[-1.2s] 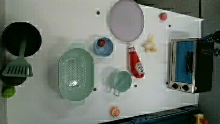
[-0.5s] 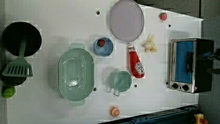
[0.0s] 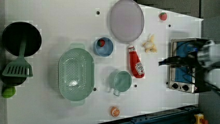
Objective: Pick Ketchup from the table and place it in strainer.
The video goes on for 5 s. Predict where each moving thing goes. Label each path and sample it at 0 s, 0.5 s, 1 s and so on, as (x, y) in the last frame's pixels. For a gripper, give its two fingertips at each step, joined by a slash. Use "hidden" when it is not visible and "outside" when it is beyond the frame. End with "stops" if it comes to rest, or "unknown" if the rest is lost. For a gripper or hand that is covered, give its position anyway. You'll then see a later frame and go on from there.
red ketchup bottle: (136, 63) (136, 63) (136, 63) (137, 62) (139, 63) (157, 58) (167, 53) (144, 59) (111, 69) (87, 72) (74, 74)
black robot gripper: (159, 64)/(176, 64) (147, 64)/(164, 64) (137, 68)/(151, 68) (131, 69)/(142, 69) (133, 71)/(143, 70) (150, 67)/(159, 67) (159, 64)/(169, 64) (134, 70)/(145, 70) (104, 79)/(115, 79) (86, 81)/(100, 81) (84, 74)/(100, 77)

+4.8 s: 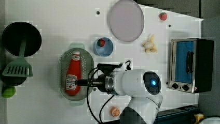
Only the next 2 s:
black robot gripper: (76, 82)/(91, 83) (98, 60)/(116, 68) (162, 41)/(175, 53) (191, 45)/(201, 60) (211, 48)/(219, 65)

